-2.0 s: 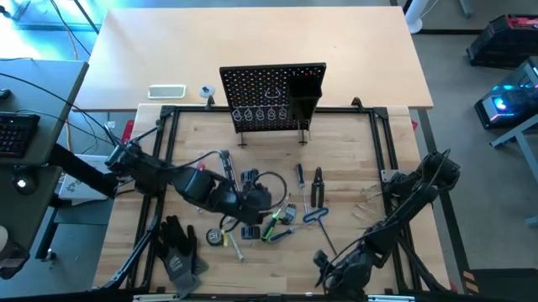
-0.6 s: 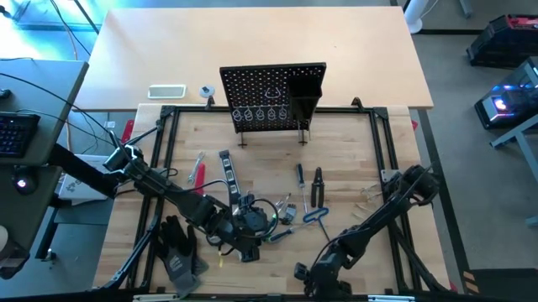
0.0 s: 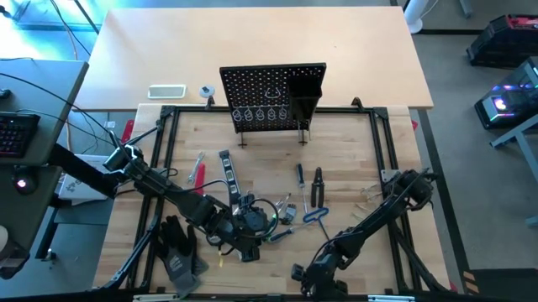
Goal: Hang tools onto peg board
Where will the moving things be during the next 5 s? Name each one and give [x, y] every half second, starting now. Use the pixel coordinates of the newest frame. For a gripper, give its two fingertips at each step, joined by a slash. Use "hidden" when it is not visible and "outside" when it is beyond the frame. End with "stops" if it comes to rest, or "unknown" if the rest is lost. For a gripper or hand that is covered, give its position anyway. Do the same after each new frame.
robot's left gripper: [269, 222]/[270, 234] [269, 221]/[270, 233] [269, 221]/[271, 233] [270, 220]/[271, 232] [270, 220]/[271, 232] [270, 220]/[271, 232] [266, 218]/[267, 230] [264, 211]/[264, 223] [264, 197]/[264, 209] [270, 191]/[270, 202] [276, 193]/[277, 204]
robot's right gripper: outside/[304, 298] outside/[304, 299] outside/[304, 299] [313, 300]/[304, 299] [308, 299]/[304, 297] [304, 295]/[300, 293] [300, 284]/[297, 282] [298, 260]/[295, 256] [299, 212]/[299, 207] [298, 149]/[300, 144] [301, 98]/[304, 93]

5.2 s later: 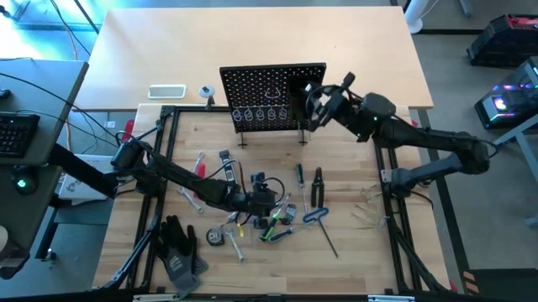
robot's right gripper: [304, 86]/[307, 82] [304, 82]/[308, 77] [302, 86]/[308, 77] [306, 103]/[312, 92] [307, 146]/[309, 134] [304, 184]/[307, 175] [288, 204]/[289, 196] [284, 205]/[286, 197] [282, 201]/[284, 193] [282, 201]/[284, 193] [287, 202]/[289, 193]

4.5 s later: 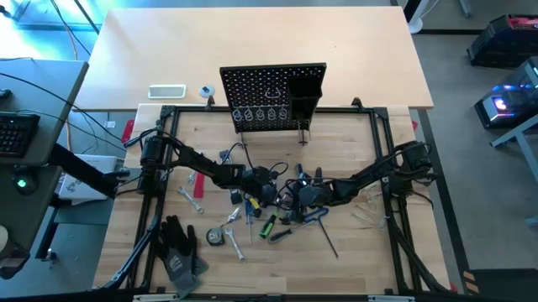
small silver bit: hidden hidden [275, 158] [280, 126] [288, 85] hidden hidden hidden hidden hidden hidden
robot's left gripper: [281, 199]/[279, 205] [280, 197]/[278, 202] [279, 178]/[278, 183] [275, 108]/[277, 115] [290, 80]/[293, 86] [295, 78]/[298, 86] [296, 80]/[299, 90] [295, 79]/[299, 92] [276, 100]/[278, 114] [253, 127]/[254, 141] [243, 164]/[243, 177]
robot's right gripper: [282, 201]/[284, 193] [286, 202]/[289, 194] [294, 196]/[296, 188] stops

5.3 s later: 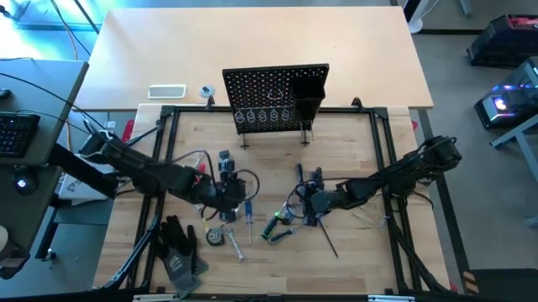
silver wrench: [190, 200] hidden hidden hidden hidden hidden hidden hidden [220, 218] [227, 214] [234, 210]
robot's left gripper: [246, 182]/[246, 194] [235, 200]/[236, 211] [227, 218]/[228, 229] [224, 224]/[226, 234] [222, 225]/[223, 230] [222, 221]/[222, 225] [209, 211]/[210, 216] [196, 204]/[196, 213] [199, 206]/[199, 211] [220, 209]/[220, 210] [225, 206]/[225, 207]
robot's right gripper: [293, 203]/[294, 194] [294, 213]/[294, 203] [294, 215]/[294, 206] [296, 217]/[295, 208] [297, 219]/[296, 209] [300, 224]/[299, 215] [296, 225]/[294, 216] [295, 225]/[293, 216] [293, 223]/[292, 213] [291, 222]/[290, 211] [288, 220]/[287, 210]

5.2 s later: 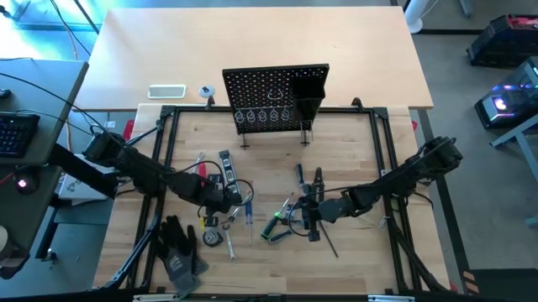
silver wrench: [236, 210] [241, 208] [247, 207] [253, 204] [260, 199] [267, 195] [265, 192] [261, 191] [261, 190] [261, 189] [262, 185]
silver wrench: [240, 207] [243, 209] [246, 210] [248, 211] [250, 212] stops
robot's left gripper: [222, 202]/[222, 203] [222, 200]/[222, 201] [238, 202]/[238, 203] [263, 197]/[263, 198] [281, 186]/[281, 187] [263, 190]/[263, 191] [257, 190]/[257, 195] [256, 192]/[256, 196] [253, 191]/[253, 197] [254, 185]/[254, 191] [251, 180]/[250, 185]
robot's right gripper: [288, 220]/[287, 210] [288, 220]/[287, 210] [288, 220]/[287, 210] [288, 220]/[287, 210] [291, 212]/[291, 202] [285, 202]/[285, 193] [282, 193]/[282, 192] stops

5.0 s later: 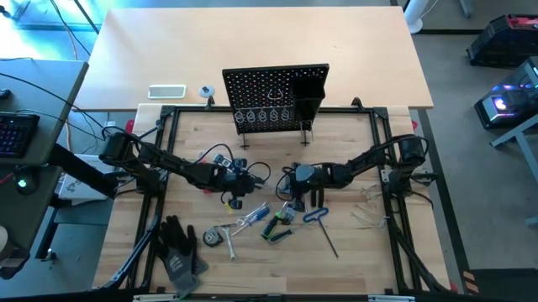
silver wrench: [262, 185] [263, 184] [266, 188] [269, 192] [272, 196] [273, 192] [274, 189] [281, 171] [289, 156] [291, 168] [287, 184]
robot's left gripper: [251, 180]/[250, 185] [254, 177]/[252, 187] [254, 184]/[252, 193] [255, 188]/[253, 195] [256, 191]/[255, 193] [256, 189]/[256, 190] [262, 183]/[262, 183] [262, 159]/[262, 159] [279, 161]/[279, 161] [287, 174]/[287, 174] [281, 190]/[281, 190]
robot's right gripper: [281, 192]/[281, 192] [281, 191]/[281, 191] [280, 192]/[280, 192] [281, 203]/[281, 203] [280, 210]/[280, 210] [280, 208]/[280, 208] [289, 195]/[289, 195] [302, 181]/[302, 180] [310, 179]/[310, 179] [307, 191]/[307, 191] [311, 207]/[311, 206]

